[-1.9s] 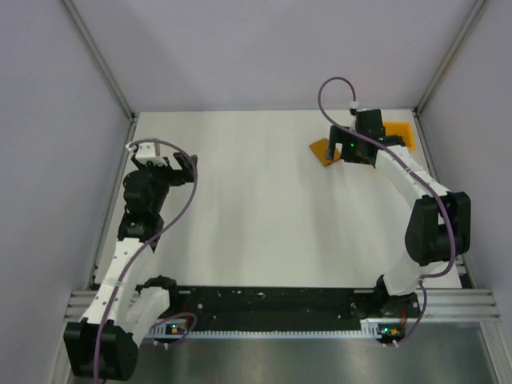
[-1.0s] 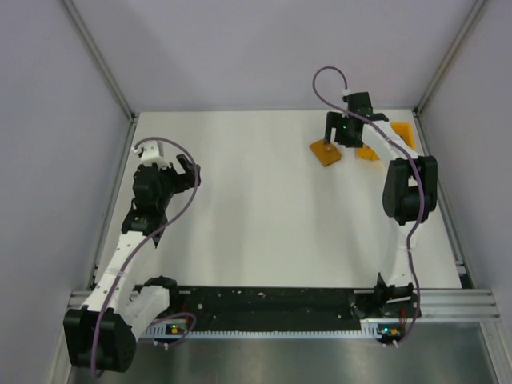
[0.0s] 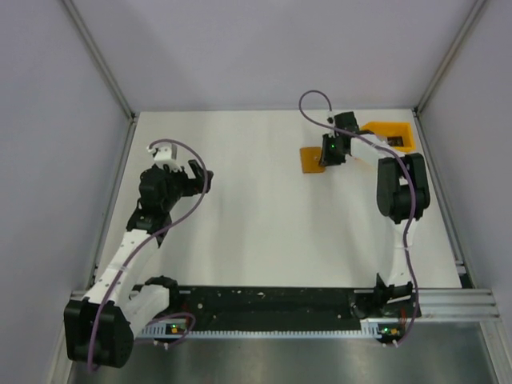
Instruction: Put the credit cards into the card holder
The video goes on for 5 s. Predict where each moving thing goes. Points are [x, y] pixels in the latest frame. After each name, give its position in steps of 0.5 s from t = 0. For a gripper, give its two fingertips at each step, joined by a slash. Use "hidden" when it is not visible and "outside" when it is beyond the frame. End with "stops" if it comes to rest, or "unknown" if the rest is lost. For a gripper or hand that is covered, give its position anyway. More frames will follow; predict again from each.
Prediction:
orange leather card holder: [312, 159] [290, 184] [275, 202] [268, 210] [268, 210] [266, 212] [264, 215] stops
robot's left gripper: [187, 175]/[211, 173] [196, 184]/[218, 183] [220, 201]/[239, 203] [235, 210]/[252, 212] [236, 214]/[251, 215] [237, 214]/[253, 215] [245, 218]/[257, 218] [253, 216]/[253, 216] stops
robot's right gripper: [320, 166]/[322, 166] [283, 209]/[285, 209] [275, 209]/[287, 210] [273, 201]/[281, 198] [270, 205]/[276, 202] [271, 208]/[277, 206] [269, 219]/[276, 218] [272, 219]/[279, 218] [269, 218]/[274, 217] [266, 221]/[270, 220] [266, 225]/[266, 225]

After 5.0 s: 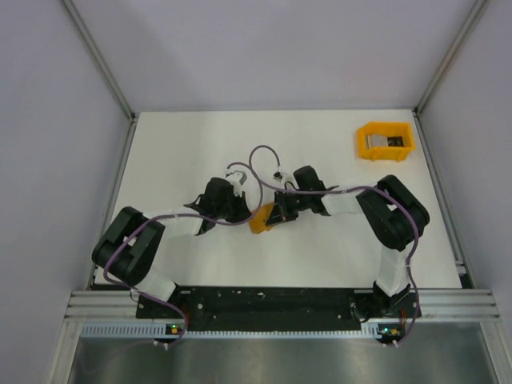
orange leather card holder: [263, 218] [262, 218] [262, 220] [261, 220] [257, 219] [254, 219] stops
yellow plastic bin: [385, 141] [385, 141] [385, 141] [385, 141] [385, 141] [385, 141] [385, 141] [385, 141] [383, 142] [371, 154] [344, 188]
stack of grey cards: [378, 141] [378, 141] [378, 141] [378, 141] [378, 141] [378, 141] [378, 141] [378, 141] [378, 141] hidden [338, 192]
robot's left gripper: [252, 216]/[252, 216] [250, 215]/[250, 215] [249, 215]/[249, 215] [233, 224]/[244, 221] [229, 210]/[247, 209] [227, 220]/[244, 219] [226, 210]/[246, 209] stops
robot's right gripper: [265, 224]/[265, 224] [265, 225]/[265, 225] [267, 231]/[268, 230] [284, 224]/[288, 223] [263, 215]/[273, 218] [263, 193]/[274, 195] [329, 112]/[353, 117] [347, 132]/[371, 136] [343, 140]/[364, 142] [335, 159]/[352, 160] [306, 202]/[322, 201]

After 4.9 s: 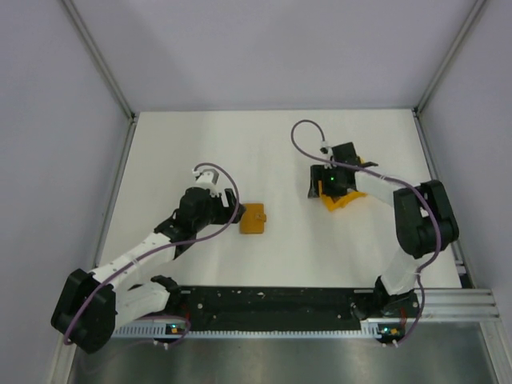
yellow plastic bin: [346, 186] [326, 207] [328, 207] stops
stack of grey cards: [340, 190] [322, 207] stops
robot's left gripper: [224, 208]/[244, 208] [230, 209]/[247, 210] [261, 210]/[277, 213] [281, 213]/[295, 214] [287, 212]/[300, 214] stops
robot's right gripper: [309, 196]/[326, 195] [294, 197]/[312, 196] [320, 194]/[340, 194] [318, 203]/[336, 203] [320, 204]/[332, 204] [323, 198]/[333, 198] [316, 201]/[336, 199] [319, 202]/[333, 201] [317, 199]/[332, 197] [315, 201]/[333, 199] [313, 200]/[334, 198]

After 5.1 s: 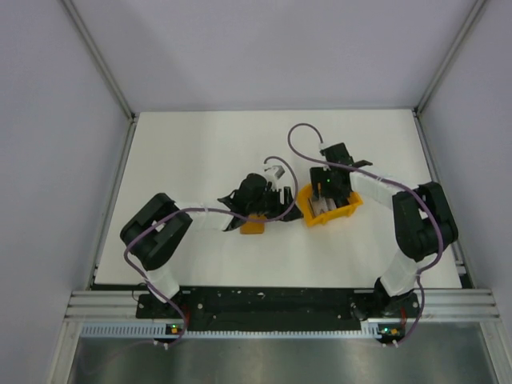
yellow plastic bin: [328, 203] [324, 204] [320, 205] stops
stack of grey cards: [321, 205] [315, 206] [309, 208] stops
robot's left gripper: [290, 213]/[303, 215] [291, 215]/[303, 217] [294, 215]/[301, 216] [288, 214]/[299, 215] [291, 216]/[300, 217] [292, 218]/[299, 218] [293, 218]/[297, 218] [293, 217]/[296, 217] [293, 215]/[298, 215] [287, 215]/[293, 215] [286, 215]/[292, 215]
robot's right gripper: [314, 200]/[332, 198] [310, 201]/[317, 201] [305, 201]/[314, 201] [308, 203]/[327, 202] [300, 202]/[313, 203] [302, 202]/[308, 203] [300, 202]/[305, 202] [304, 206]/[306, 206] [304, 204]/[307, 204] [306, 203]/[310, 202] [297, 207]/[306, 205]

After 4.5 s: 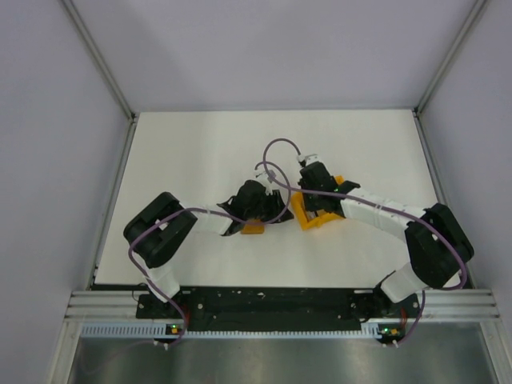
stack of grey cards: [309, 208] [308, 209] [306, 210] [304, 211] [302, 213] stops
robot's right gripper: [307, 203]/[310, 202] [297, 207]/[306, 205] [298, 205]/[310, 203] [292, 210]/[303, 208] [293, 210]/[298, 210] [295, 209]/[298, 209] [294, 208]/[295, 207] [297, 206]/[297, 205] [295, 204]/[295, 204] [292, 201]/[304, 201] [292, 204]/[301, 205]

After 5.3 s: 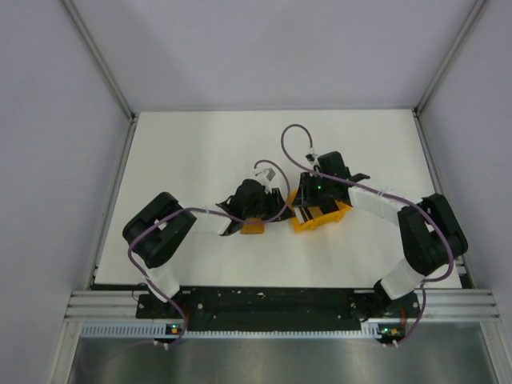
gold credit card with black stripe: [311, 210] [311, 209] [311, 209] [311, 209] [310, 208] [313, 207] [314, 206] [315, 204] [315, 198] [304, 195] [269, 201]
robot's left gripper: [289, 214]/[295, 214] [289, 214]/[295, 214] [289, 214]/[295, 214] [289, 214]/[295, 214] [289, 214]/[295, 214] [289, 214]/[295, 214] [289, 214]/[295, 214] [289, 214]/[295, 214] [288, 214]/[295, 214] [263, 194]/[283, 194] [206, 220]/[230, 212]
robot's right gripper: [293, 204]/[298, 204] [296, 202]/[298, 202] [300, 201]/[300, 201] [307, 201]/[307, 201] [305, 199]/[305, 199] [314, 197]/[314, 197] [312, 198]/[312, 198] [312, 203]/[312, 202] [315, 203]/[315, 203] [307, 188]/[307, 188] [253, 210]/[253, 210]

